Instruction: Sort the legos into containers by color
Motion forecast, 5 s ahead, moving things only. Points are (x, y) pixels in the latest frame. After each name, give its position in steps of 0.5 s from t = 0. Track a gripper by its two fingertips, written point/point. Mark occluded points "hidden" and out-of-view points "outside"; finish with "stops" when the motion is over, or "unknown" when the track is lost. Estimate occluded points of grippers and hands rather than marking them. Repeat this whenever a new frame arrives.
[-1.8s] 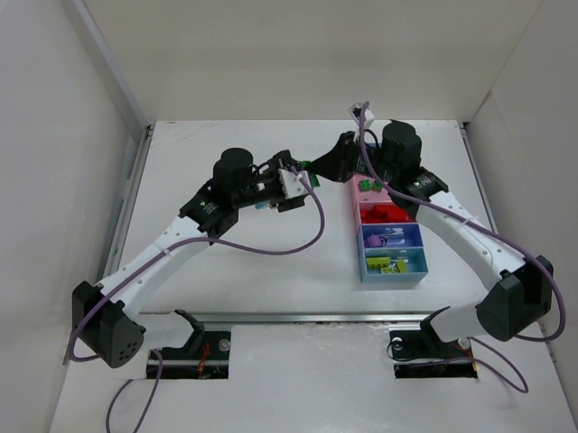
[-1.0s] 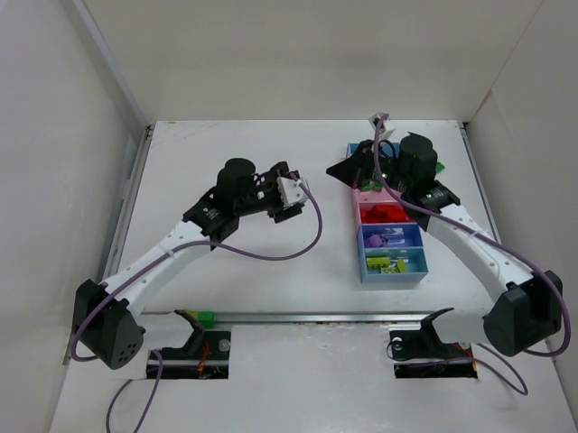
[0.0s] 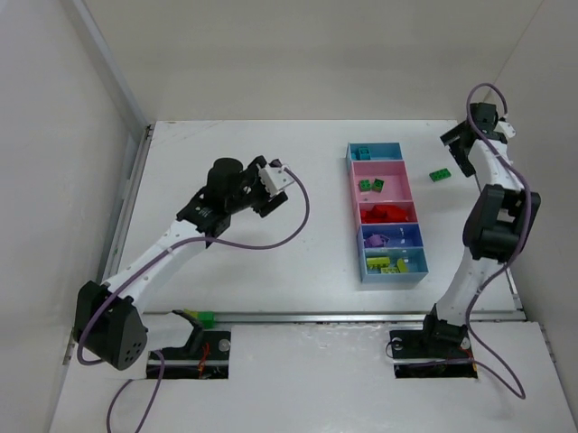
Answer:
flat green lego plate: (440, 175) (440, 175) (440, 175) (444, 183) (449, 187) (402, 189) (362, 191) (359, 191) hidden (359, 191) (359, 191)
rounded purple lego piece: hidden hidden hidden hidden hidden hidden (284, 199) (308, 196) (318, 187) (315, 183) (318, 179)
purple lego brick with orange print: hidden hidden hidden hidden hidden hidden (278, 200) (302, 197) (311, 189) (309, 186) (312, 183)
robot's left gripper: (271, 175)/(282, 195) (260, 171)/(272, 188) (251, 168)/(265, 184) (246, 161)/(260, 177) (249, 164)/(263, 180) (262, 177)/(272, 194) (282, 185)/(283, 207) (316, 192)/(312, 214) (322, 174)/(321, 199) (319, 175)/(318, 198) (310, 167)/(313, 206)
robot's right gripper: (447, 146)/(463, 169) (437, 161)/(451, 180) (439, 171)/(452, 187) (441, 180)/(447, 186) (446, 187)/(454, 191) (379, 173)/(388, 176) (354, 176)/(379, 188) (358, 172)/(382, 168) (320, 201)/(324, 186) (313, 192)/(314, 188) (318, 187)/(321, 180)

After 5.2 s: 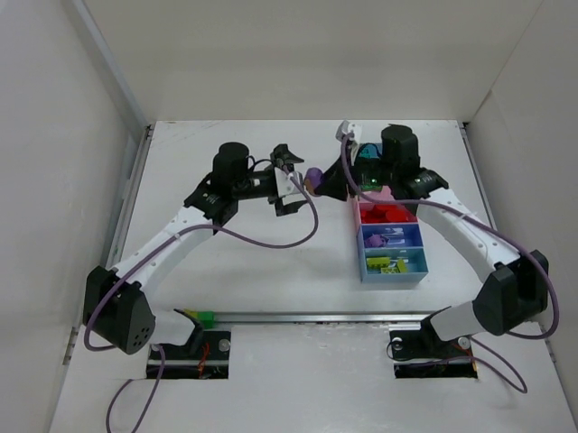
rounded purple lego piece: (315, 178) (307, 190) (389, 168) (391, 201) (393, 235) (398, 242) (402, 242) (406, 242) (406, 242) (406, 242) hidden
purple lego brick with orange print: (310, 183) (301, 189) (294, 200) (296, 199) (299, 199) (325, 209) (358, 222) (387, 233) (393, 235) (399, 237) hidden
robot's left gripper: (305, 162)/(310, 200) (303, 184)/(303, 196) (294, 192)/(295, 202) (298, 188)/(301, 198) (296, 191)/(299, 201) (299, 192)/(301, 202) (331, 192)/(332, 202) (387, 230)/(386, 240) (394, 204)/(394, 237) (286, 146)/(298, 177) (205, 178)/(230, 199)
robot's right gripper: (314, 190)/(316, 181) (304, 200)/(307, 189) (380, 172)/(391, 170) (387, 240)/(397, 246) (404, 231)/(409, 241) (395, 222)/(398, 241) (408, 182)/(423, 209) (437, 173)/(462, 196) (432, 178)/(462, 196) (366, 177)/(397, 175) (280, 254)/(289, 229)

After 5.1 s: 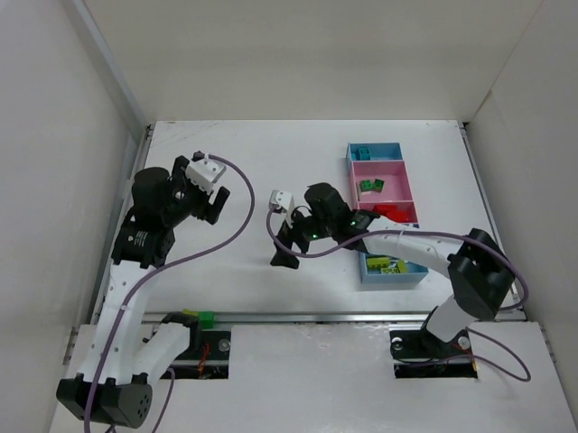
robot's left gripper: (203, 178)/(227, 197) (224, 235)/(228, 260) (245, 292)/(229, 316) (238, 251)/(239, 279) (158, 219)/(184, 227) (154, 234)/(182, 237) (148, 227)/(178, 230) stops
robot's right gripper: (270, 261)/(277, 236) (288, 225)/(307, 199) (301, 226)/(325, 206) (301, 227)/(327, 218) (249, 276)/(264, 259) (212, 317)/(218, 299) (202, 319)/(207, 300) (205, 333)/(208, 314) (202, 330)/(208, 310) (204, 320)/(211, 299) (198, 329)/(202, 307)

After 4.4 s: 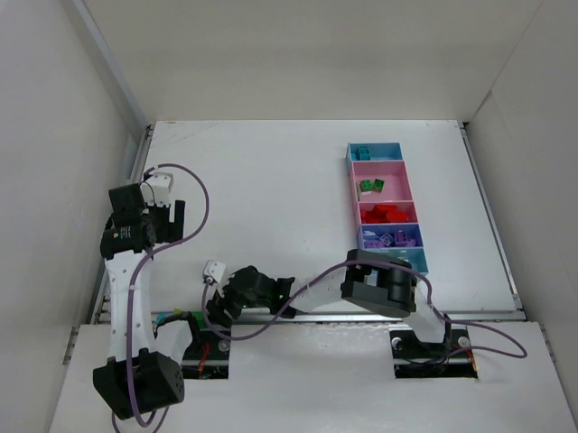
green lego brick: (204, 320) (204, 320) (204, 320) (204, 319) (209, 299) (257, 258) (268, 229) (283, 215) hidden hidden hidden
green square lego brick: (195, 318) (195, 318) (195, 318) (195, 317) (200, 298) (251, 254) (263, 225) (277, 214) hidden hidden hidden
small lime lego brick: (186, 317) (186, 317) (186, 317) (186, 316) (192, 296) (246, 250) (257, 221) hidden hidden hidden hidden
teal, lilac and lime lego stack: (171, 318) (171, 318) (171, 318) (173, 316) (177, 292) (236, 245) (248, 216) hidden hidden hidden hidden
robot's left gripper: (148, 226)/(178, 230) (148, 226)/(178, 229) (148, 225)/(178, 229) (147, 225)/(177, 229) (149, 225)/(179, 230) (152, 198)/(178, 222) (220, 171)/(221, 205) (269, 181)/(258, 216) (282, 204)/(268, 238) (291, 209)/(284, 236) (291, 219)/(289, 229)
robot's right gripper: (205, 318)/(213, 298) (200, 328)/(205, 307) (195, 327)/(198, 311) (203, 326)/(205, 316) (203, 301)/(206, 291) (255, 262)/(262, 254) (265, 222)/(271, 213) (274, 221)/(279, 209) (277, 228)/(282, 218) (283, 221)/(288, 211) (301, 217)/(306, 208)

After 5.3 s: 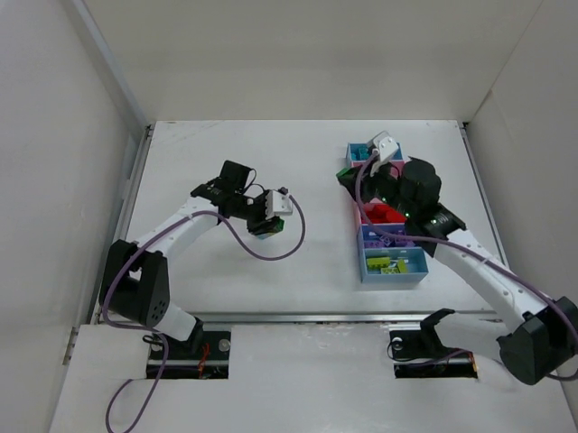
green lego brick: (344, 175) hidden (372, 197) hidden hidden hidden hidden hidden hidden hidden hidden
green square lego brick: (279, 225) (282, 214) (288, 208) (290, 207) (290, 205) (290, 204) (292, 204) (294, 204) (294, 201) (318, 185) (337, 177)
small lime lego brick: (275, 227) (278, 217) (284, 211) (286, 211) (287, 210) (287, 208) (288, 208) (288, 208) (288, 206) (312, 189) (331, 182)
teal, lilac and lime lego stack: (267, 231) (269, 223) (276, 217) (281, 217) (282, 216) (282, 215) (281, 213) (281, 211) (281, 210) (279, 216) (278, 236)
robot's left gripper: (280, 219)/(280, 229) (282, 208)/(283, 218) (290, 202)/(290, 212) (297, 201)/(296, 212) (296, 202)/(295, 212) (296, 202)/(294, 212) (296, 198)/(294, 215) (290, 194)/(287, 229) (288, 200)/(287, 216) (279, 218)/(279, 233) (277, 230)/(279, 245)
robot's right gripper: (340, 176)/(348, 170) (367, 159)/(376, 160) (342, 180)/(369, 171) (292, 224)/(298, 202) (288, 216)/(291, 199) (290, 216)/(293, 201) (290, 215)/(292, 204) (291, 213)/(293, 201) (291, 211)/(293, 199) (323, 187)/(328, 177) (335, 189)/(340, 180)

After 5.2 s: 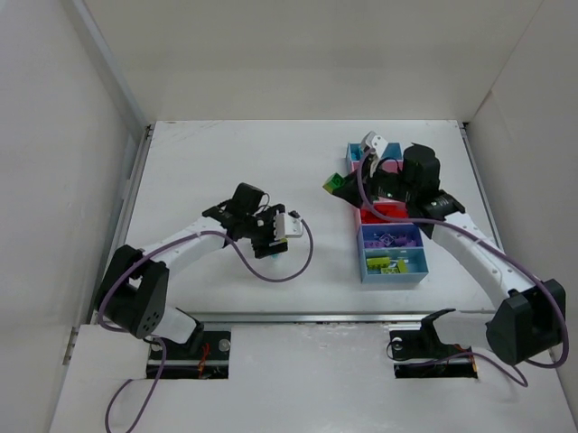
green square lego brick: (337, 181) (313, 206) (307, 210) (299, 207) (306, 207) (321, 189) (359, 170) (362, 178) stops
small lime lego brick: (331, 186) (308, 210) (301, 215) (295, 211) hidden hidden hidden (294, 198) (302, 196) (357, 225) (383, 257)
teal, lilac and lime lego stack: (277, 247) (284, 234) (285, 231) (285, 231) (285, 231) (285, 231) (285, 231) (285, 231) (285, 231) (285, 231) hidden
robot's left gripper: (278, 228)/(279, 250) (297, 174)/(299, 207) (304, 205)/(294, 240) (303, 208)/(302, 216) (307, 200)/(306, 211) (288, 203)/(289, 213) (284, 201)/(287, 210) (292, 191)/(295, 201) (303, 190)/(304, 200) (350, 212)/(348, 223) (386, 254)/(384, 263)
robot's right gripper: (332, 191)/(337, 183) (312, 215)/(314, 204) (304, 222)/(306, 211) (297, 215)/(299, 204) (307, 208)/(309, 197) (324, 196)/(327, 185) (369, 174)/(378, 173) (368, 166)/(388, 167) (386, 147)/(408, 146) (387, 162)/(411, 159) (397, 179)/(421, 176)

